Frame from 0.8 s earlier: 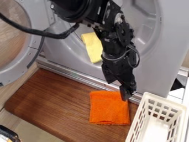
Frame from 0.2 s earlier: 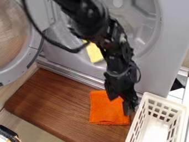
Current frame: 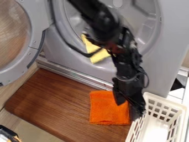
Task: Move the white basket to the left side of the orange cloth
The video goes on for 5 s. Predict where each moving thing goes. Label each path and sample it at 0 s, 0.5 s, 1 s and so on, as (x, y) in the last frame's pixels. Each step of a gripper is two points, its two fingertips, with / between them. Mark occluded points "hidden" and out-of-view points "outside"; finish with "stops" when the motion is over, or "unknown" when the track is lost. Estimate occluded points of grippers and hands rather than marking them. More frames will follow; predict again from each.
white plastic basket: (157, 128) (155, 129) (152, 129) (146, 127) (141, 126) (124, 122) (92, 117) (82, 110) (72, 103) (62, 95) (59, 94)
black robot gripper: (119, 104)/(134, 119) (126, 112)/(136, 123) (129, 116)/(136, 124) (126, 115)/(132, 121) (123, 113)/(127, 118) (106, 110)/(110, 115) (75, 105)/(79, 111) (66, 98)/(70, 103) (57, 91)/(61, 96) (49, 84)/(52, 89) (44, 82)/(56, 91)

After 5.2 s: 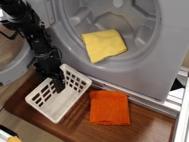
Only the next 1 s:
black robot gripper: (42, 82)/(59, 92) (47, 77)/(63, 88) (51, 73)/(67, 84)

